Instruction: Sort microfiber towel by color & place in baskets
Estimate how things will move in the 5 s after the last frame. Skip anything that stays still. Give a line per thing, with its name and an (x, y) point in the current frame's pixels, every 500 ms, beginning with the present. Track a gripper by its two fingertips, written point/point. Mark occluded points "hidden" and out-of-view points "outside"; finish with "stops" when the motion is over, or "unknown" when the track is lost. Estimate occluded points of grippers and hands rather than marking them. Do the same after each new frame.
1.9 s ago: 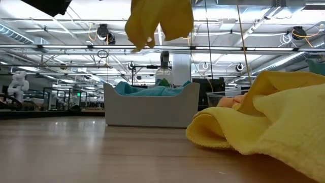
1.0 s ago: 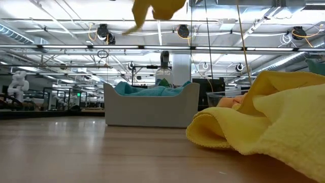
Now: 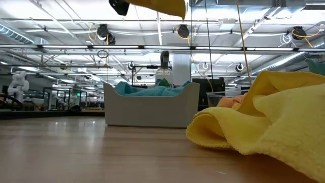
robot's right gripper: outside outside outside outside outside outside outside outside outside (316, 66)/(302, 88) (282, 109)/(277, 115)

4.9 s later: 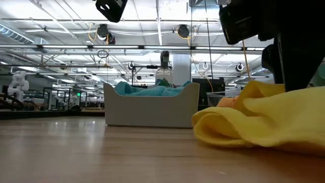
yellow microfiber towel: (270, 119) (270, 130) (259, 97) (241, 68) (222, 40) (204, 11) (195, 10) (186, 10) (171, 8) (212, 8) hidden
robot's right gripper: (287, 98)/(281, 110) (290, 151)/(283, 144) (274, 95)/(273, 96) outside outside outside outside outside outside outside outside

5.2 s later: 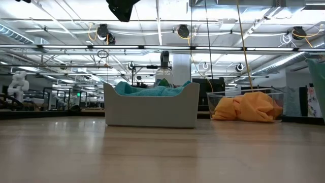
robot's left gripper: outside outside outside outside outside outside outside (145, 32)/(145, 31) (134, 47)/(134, 47) (112, 50)/(112, 50) (102, 49)/(102, 49)
robot's right gripper: outside outside outside outside outside outside (218, 10)/(217, 10) (208, 36)/(208, 36) (215, 59)/(215, 59) (225, 74)/(225, 74) (232, 68)/(232, 68)

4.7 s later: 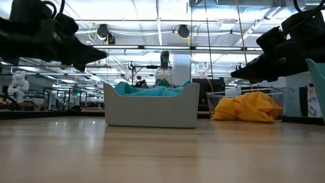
robot's left gripper: (105, 53)/(105, 53) (100, 48)/(100, 48) (93, 52)/(93, 52) (91, 55)/(91, 55) (90, 57)/(90, 57) (85, 49)/(85, 49) (84, 49)/(84, 49) (83, 44)/(83, 44) stops
robot's right gripper: (229, 75)/(229, 75) (236, 66)/(236, 66) (246, 52)/(246, 52) (257, 44)/(257, 44) (261, 44)/(261, 44) stops

